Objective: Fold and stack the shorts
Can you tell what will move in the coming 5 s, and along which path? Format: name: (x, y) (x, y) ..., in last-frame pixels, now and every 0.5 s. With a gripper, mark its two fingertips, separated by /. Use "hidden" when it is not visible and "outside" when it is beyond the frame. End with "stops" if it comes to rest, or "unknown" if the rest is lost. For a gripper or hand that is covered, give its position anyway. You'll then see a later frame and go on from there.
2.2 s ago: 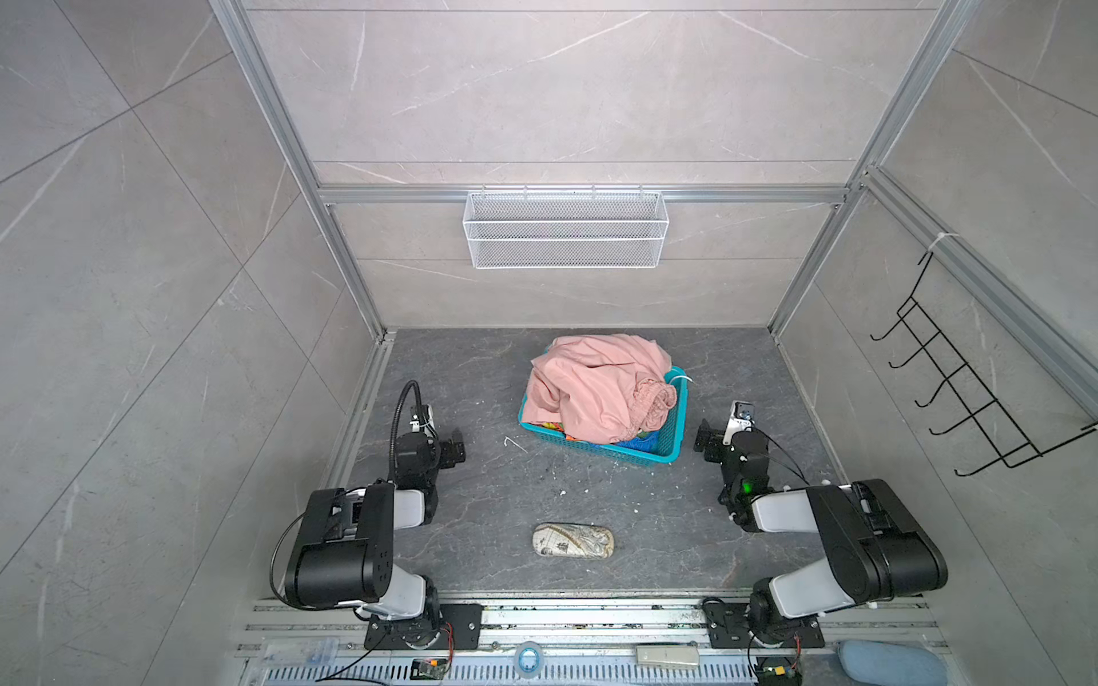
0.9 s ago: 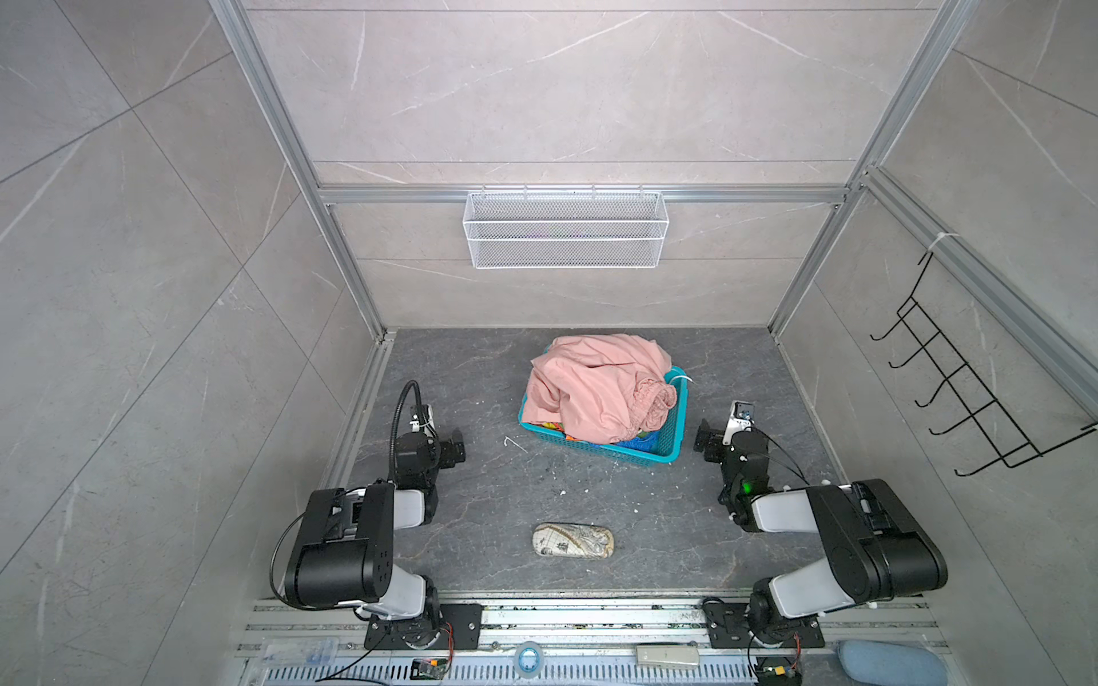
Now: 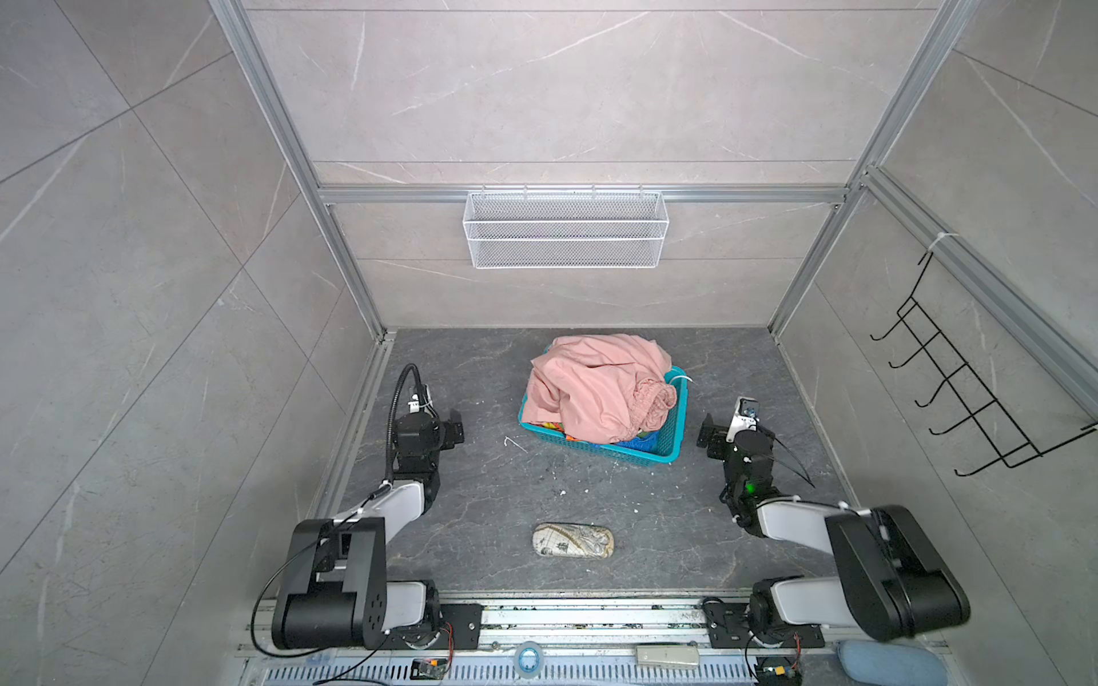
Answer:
teal plastic basket: (607, 410) (607, 410) (607, 410) (616, 412) (703, 400) (704, 399) (706, 397) (725, 397) (756, 394) stops
pink shorts: (600, 386) (600, 386) (600, 386) (607, 388) (702, 370) (704, 368) (706, 367) (727, 368) (763, 366) stops
rainbow striped shorts: (604, 406) (604, 406) (604, 406) (612, 408) (700, 396) (702, 394) (704, 393) (725, 392) (756, 388) stops
beige garment: hidden hidden hidden hidden hidden hidden (767, 394) (785, 402) (809, 411) stops
robot's left gripper: (410, 418)/(452, 412) (428, 407)/(467, 392) (480, 404)/(518, 395) (508, 414)/(546, 408) (530, 415)/(570, 413) (526, 415)/(567, 413) (528, 421)/(568, 419) (533, 425)/(573, 423) (540, 425)/(579, 424) (545, 419)/(584, 418) (566, 415)/(606, 419)
robot's right gripper: (709, 416)/(753, 424) (726, 389)/(768, 410) (666, 411)/(703, 425) (682, 422)/(695, 430) (737, 430)/(764, 459) (684, 394)/(729, 410) (639, 416)/(672, 412) (670, 412)/(682, 410) (700, 396)/(706, 395) (683, 394)/(725, 392) (735, 374)/(775, 394)

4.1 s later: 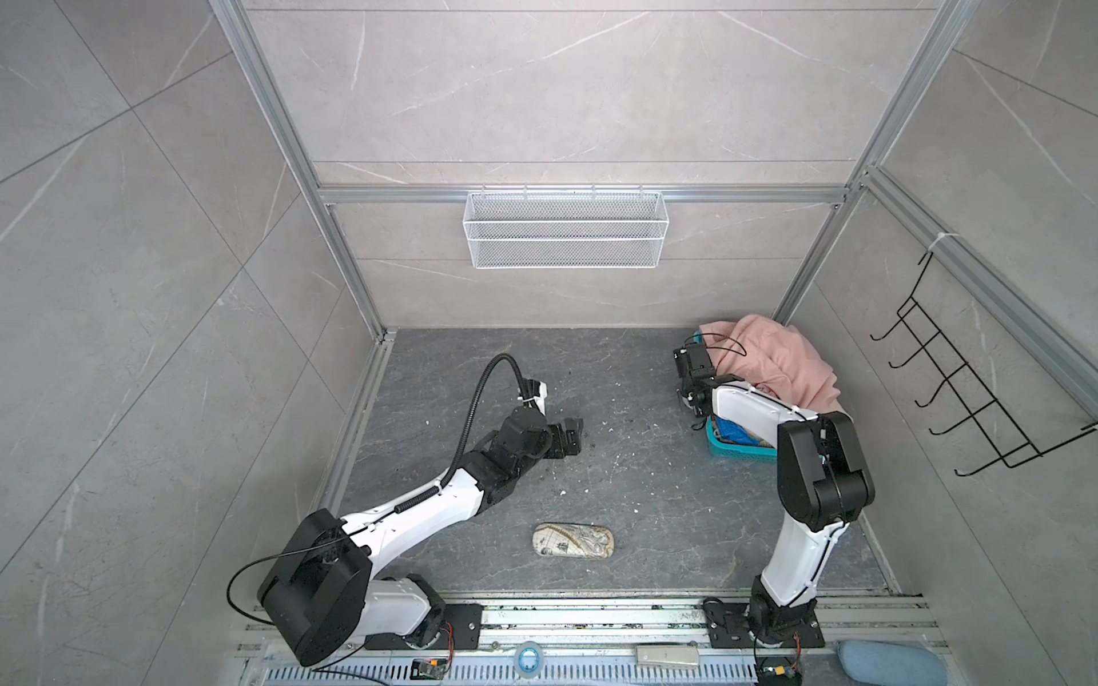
pink shorts: (769, 365) (766, 365) (763, 364) (760, 364) (662, 394) (564, 425) (564, 424) (563, 424) (560, 422) (555, 419) (557, 410)
robot's left gripper: (541, 424)/(580, 423) (548, 418)/(588, 417) (567, 415)/(608, 420) (566, 416)/(607, 422) (510, 385)/(557, 383) (459, 427)/(499, 411) (491, 450)/(530, 437) (503, 455)/(533, 450) (523, 436)/(523, 436) (476, 419)/(476, 418) (469, 420)/(469, 420)
robot's right gripper: (701, 393)/(709, 392) (689, 383)/(735, 385) (741, 383)/(773, 401) (757, 385)/(760, 387) (615, 295)/(618, 296) (553, 413)/(591, 414) (600, 468)/(639, 469) (626, 461)/(664, 469) (643, 451)/(679, 466) (640, 432)/(666, 450) (651, 442)/(652, 443)

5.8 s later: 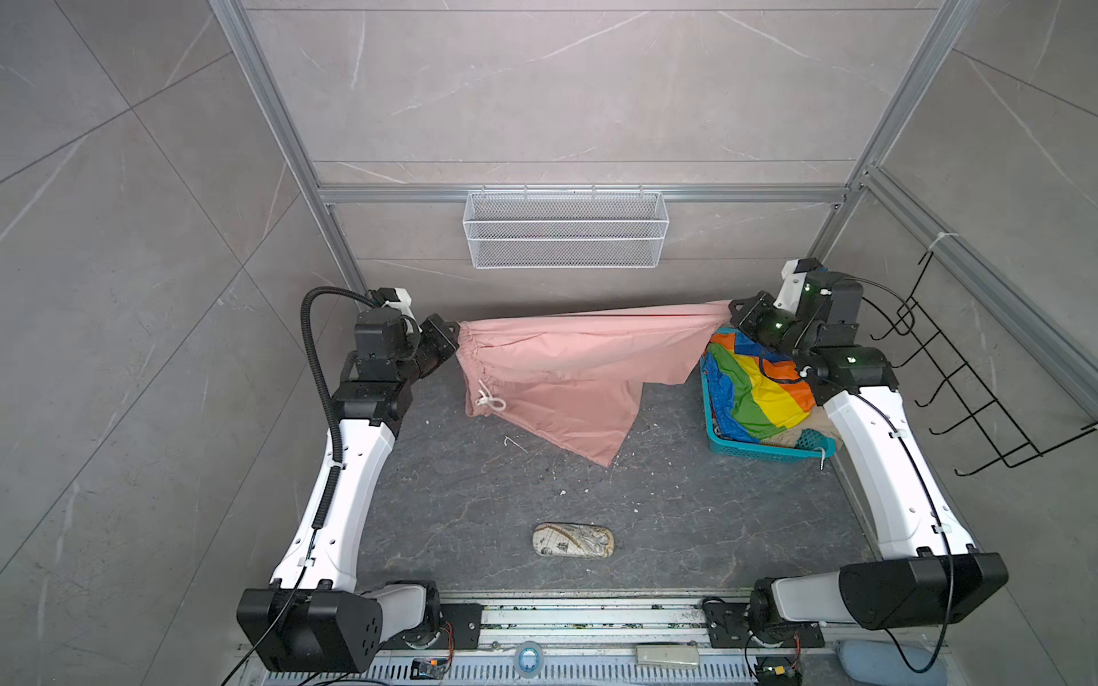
pink shorts: (582, 367) (591, 379) (597, 403) (578, 374) (564, 394) (573, 404) (575, 409) (575, 410) (575, 410) (575, 410) (564, 427)
robot's left gripper: (454, 327)/(454, 327) (414, 284)/(414, 284) (462, 320)/(463, 320) (463, 327)/(463, 327) (451, 362)/(451, 361) (446, 410)/(451, 402) (448, 419)/(457, 399) (472, 417)/(483, 394) (476, 416)/(481, 406) (475, 412)/(475, 411) (460, 422)/(460, 421)
robot's right gripper: (732, 304)/(733, 305) (864, 203)/(866, 204) (714, 258)/(716, 259) (692, 260)/(693, 260) (665, 333)/(667, 334) (671, 403)/(673, 404) (661, 435)/(670, 438) (654, 445)/(683, 457) (653, 448)/(670, 459) (666, 433)/(667, 434) (654, 491)/(655, 491)

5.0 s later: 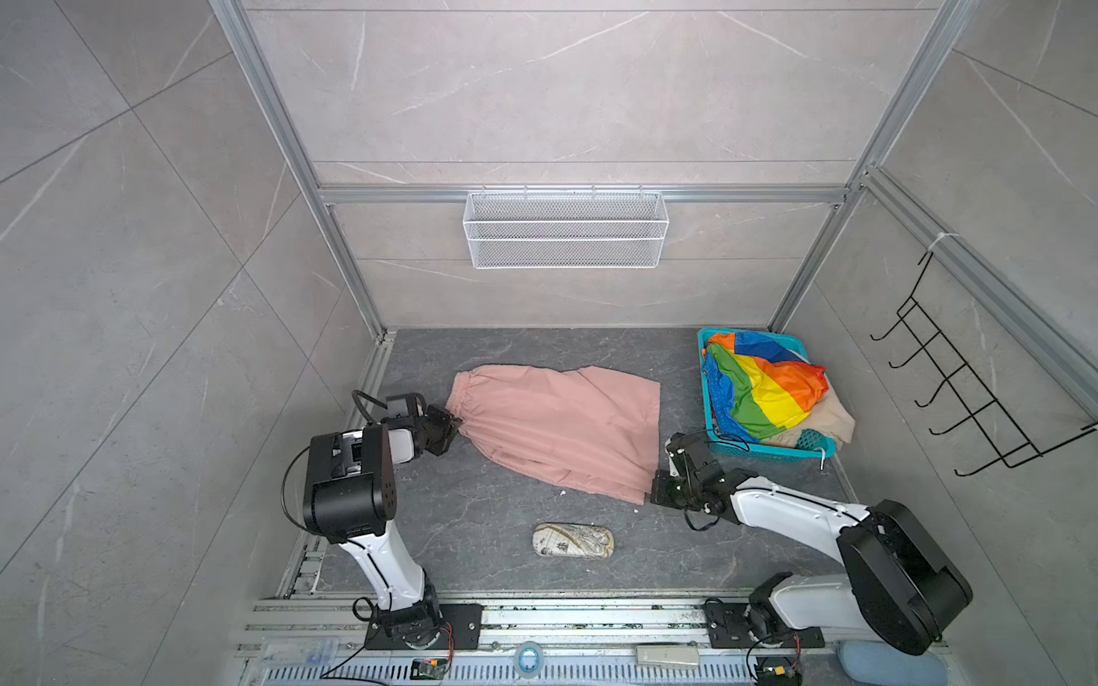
robot's left gripper: (460, 422)/(460, 421) (476, 419)/(476, 418) (473, 418)/(473, 417) (475, 420)/(475, 419) (475, 415)/(475, 414) (467, 426)/(467, 425) (442, 422)/(453, 399) (506, 398)/(526, 371) (482, 421)/(499, 392) (468, 431)/(485, 402) (480, 392)/(500, 364)
robot's right gripper: (654, 491)/(655, 491) (657, 439)/(659, 439) (663, 466)/(664, 466) (666, 452)/(667, 452) (660, 443)/(661, 444) (666, 467)/(667, 468) (640, 421)/(677, 431) (584, 377)/(611, 391) (591, 364)/(613, 381) (601, 349)/(625, 366) (589, 346)/(618, 360)

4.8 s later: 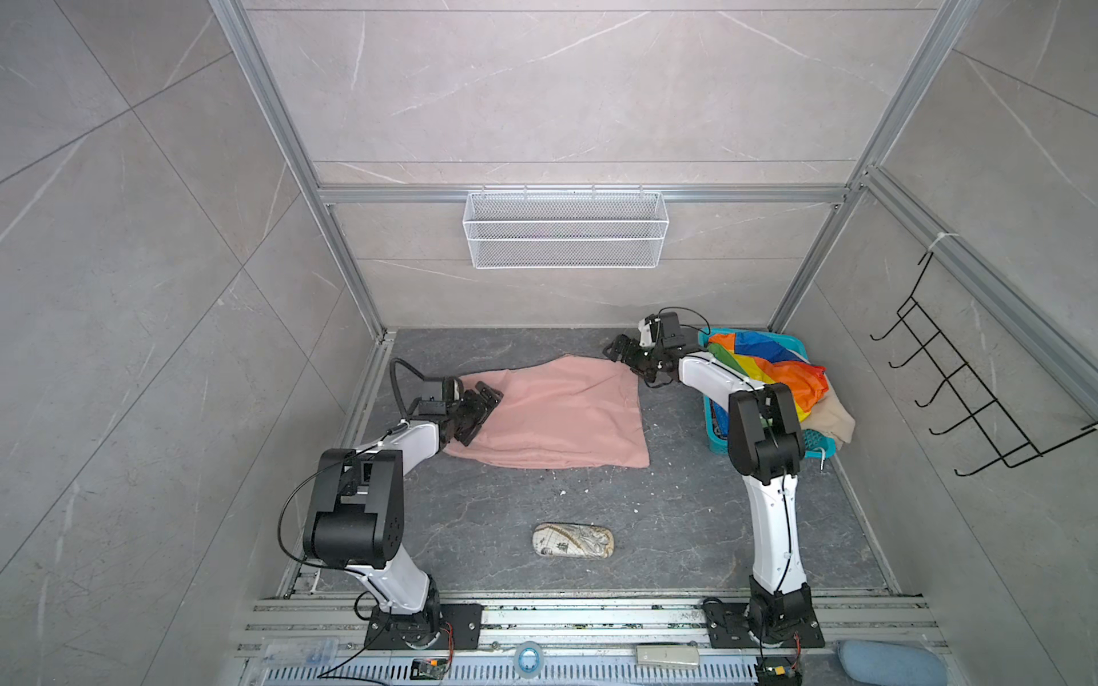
robot's left gripper: (480, 422)/(501, 395) (485, 383)/(505, 355) (464, 394)/(486, 367) (440, 391)/(470, 369) (433, 423)/(463, 403) (440, 430)/(461, 418) (452, 422)/(454, 421) (454, 421)/(456, 421) (465, 398)/(468, 398) (478, 378)/(481, 378) (474, 378)/(476, 378)
robot's right gripper: (603, 351)/(630, 367) (571, 409)/(600, 421) (600, 418)/(626, 433) (608, 414)/(636, 425) (606, 418)/(635, 428) (605, 427)/(634, 438) (605, 428)/(634, 438) (606, 427)/(635, 438) (601, 419)/(629, 432) (537, 377)/(558, 399) (529, 373)/(550, 397)

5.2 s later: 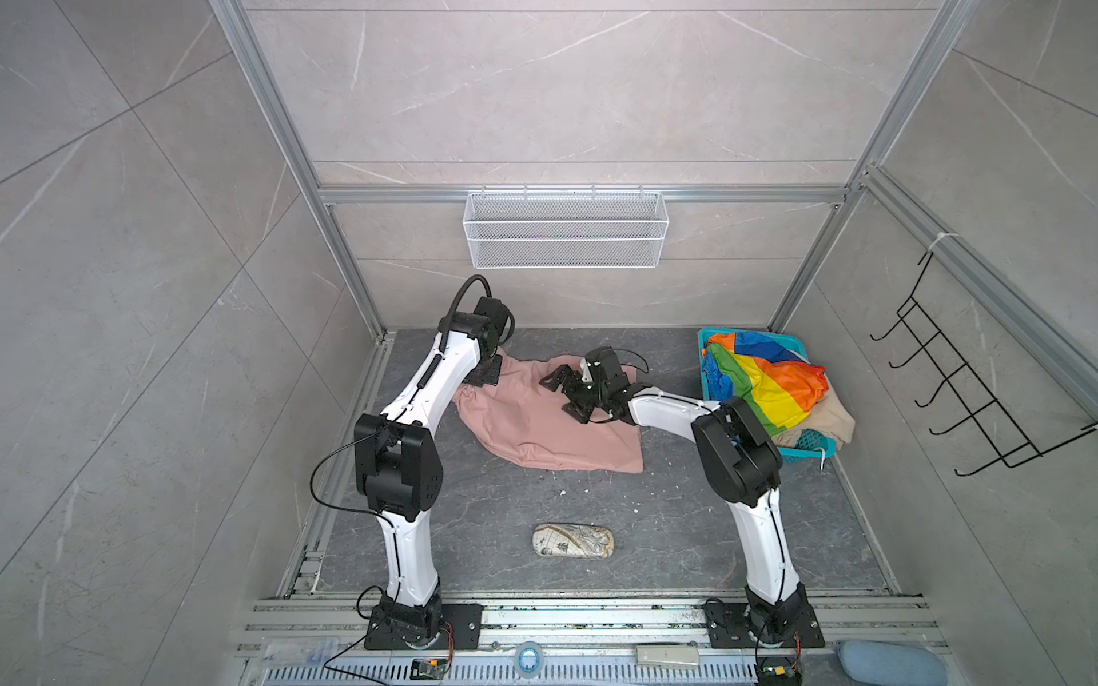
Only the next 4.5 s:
robot's left gripper: (469, 377)/(472, 377) (471, 381)/(473, 382) (461, 384)/(463, 384) (454, 375)/(457, 376) (495, 362)/(498, 363) (555, 385)/(557, 386) (572, 393)/(594, 394) (537, 363)/(572, 352) (528, 440)/(546, 413) (527, 445)/(544, 417)
robot's right gripper: (540, 383)/(561, 407) (504, 437)/(529, 457) (506, 442)/(532, 461) (587, 404)/(615, 422) (589, 437)/(620, 449) (583, 435)/(612, 446) (590, 440)/(617, 452) (606, 423)/(637, 435) (569, 434)/(608, 433) (599, 441)/(640, 437)

